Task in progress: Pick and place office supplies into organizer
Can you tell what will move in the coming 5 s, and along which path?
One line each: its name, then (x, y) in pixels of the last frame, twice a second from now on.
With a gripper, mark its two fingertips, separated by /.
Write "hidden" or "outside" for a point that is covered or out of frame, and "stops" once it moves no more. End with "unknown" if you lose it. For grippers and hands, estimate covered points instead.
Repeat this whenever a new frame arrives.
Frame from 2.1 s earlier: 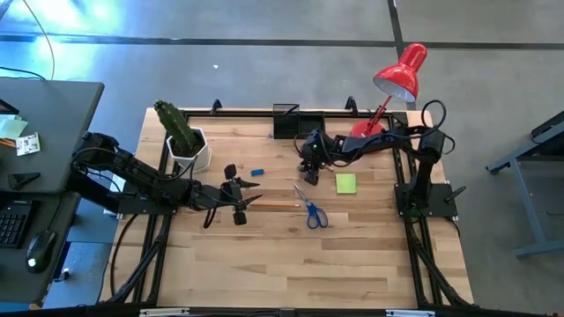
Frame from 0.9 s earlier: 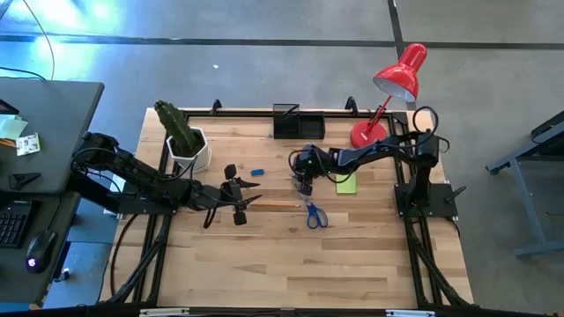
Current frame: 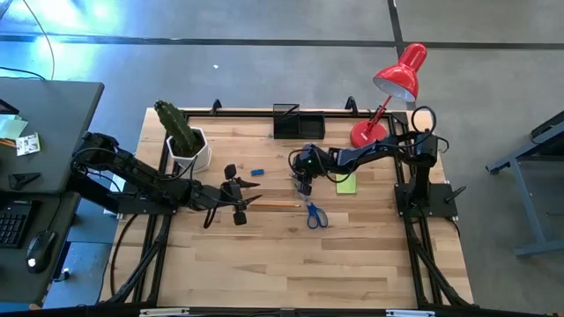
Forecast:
robot's right gripper: (293, 178)/(294, 173) (292, 177)/(293, 174) (292, 177)/(292, 174) (284, 148)/(285, 144) (288, 129)/(289, 126) (289, 127)/(291, 124) (284, 138)/(285, 132) (279, 153)/(279, 147) (282, 155)/(281, 148) stops

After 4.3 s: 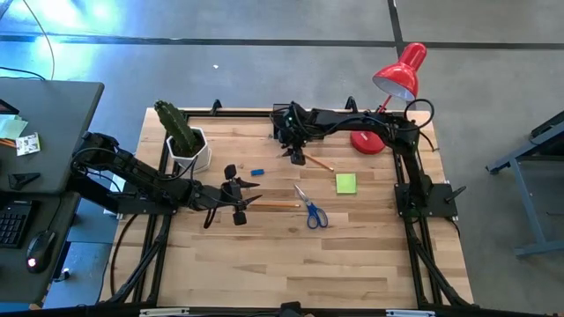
robot's left gripper: (260, 186)/(262, 195) (260, 186)/(262, 195) (260, 185)/(262, 194) (260, 186)/(262, 195) (259, 183)/(261, 192) (258, 184)/(260, 193) (258, 184)/(260, 193) (252, 179)/(255, 187) (249, 187)/(252, 194) (247, 191)/(250, 199) (253, 188)/(257, 196)
robot's right gripper: (283, 157)/(282, 150) (286, 155)/(285, 148) (286, 155)/(285, 148) (286, 155)/(285, 148) (283, 152)/(281, 144) (284, 157)/(281, 150) (284, 157)/(282, 151) (290, 158)/(288, 151) (308, 166)/(308, 160) (316, 163)/(317, 157) (322, 169)/(324, 162)

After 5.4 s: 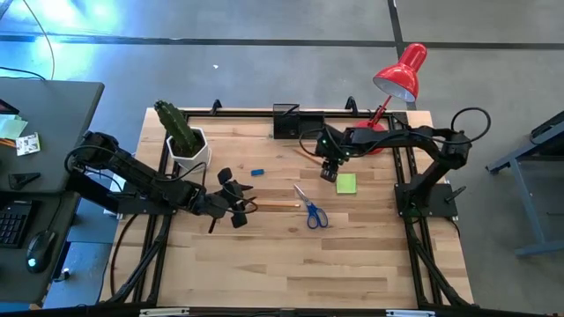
orange pencil: (314, 159) (314, 159) (314, 159) (314, 159) (313, 160) (311, 160) (311, 160) (315, 163) (315, 160) (313, 144) (300, 123)
robot's right gripper: (323, 169)/(326, 162) (329, 171)/(332, 164) (323, 167)/(325, 160) (320, 169)/(323, 162) (323, 169)/(324, 167) (323, 168)/(324, 168) (323, 169)/(323, 168) (326, 170)/(327, 169) (323, 168)/(323, 167) (321, 148)/(321, 147) (319, 121)/(319, 120)

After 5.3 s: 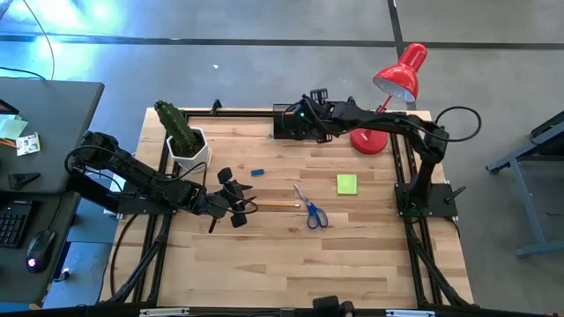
orange pencil: (298, 121) (296, 118) (295, 116) (294, 114) stops
robot's right gripper: (317, 113)/(317, 112) (316, 107)/(316, 106) (311, 106)/(311, 105) (313, 106)/(313, 105) (316, 98)/(316, 98) (314, 102)/(314, 102) (307, 106)/(306, 103) (305, 108)/(306, 101) (301, 112)/(305, 108) (314, 108)/(318, 103) (316, 120)/(319, 114)

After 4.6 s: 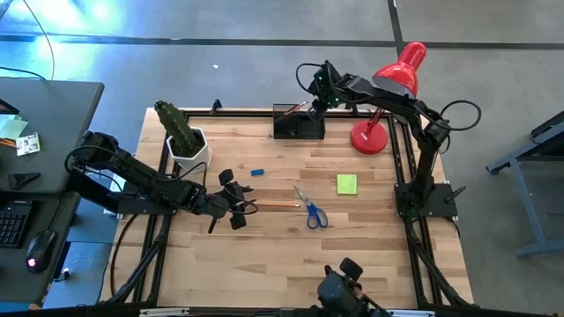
robot's left gripper: (254, 191)/(256, 199) (253, 191)/(256, 199) (252, 192)/(255, 201) (252, 193)/(254, 202) (260, 193)/(262, 202) (278, 198)/(277, 207) (286, 205)/(285, 213) (286, 200)/(285, 208) (286, 204)/(286, 205) stops
robot's right gripper: (315, 106)/(318, 101) (313, 124)/(316, 119) (310, 141)/(312, 137) (315, 151)/(316, 150) (319, 162)/(320, 160) (317, 173)/(317, 171) (317, 179)/(317, 178) stops

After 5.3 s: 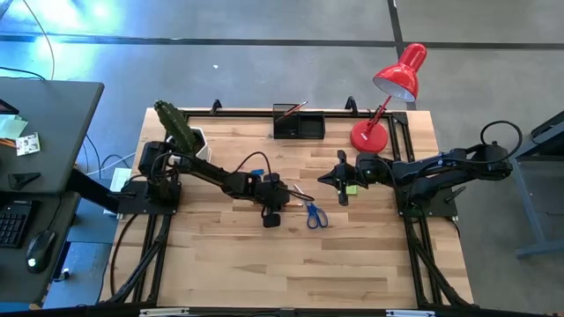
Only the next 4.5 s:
orange pencil: (279, 204) (276, 218) (273, 230) (273, 231) (272, 233) (269, 241) (268, 243) (268, 242) (269, 238) (270, 235)
robot's left gripper: (284, 204)/(284, 205) (289, 201)/(289, 201) (286, 231)/(286, 231) (283, 224)/(281, 233) (280, 223)/(278, 229) (282, 225)/(281, 230) (277, 240)/(275, 245) (276, 238)/(275, 243) (278, 237)/(278, 238) (278, 237)/(278, 238)

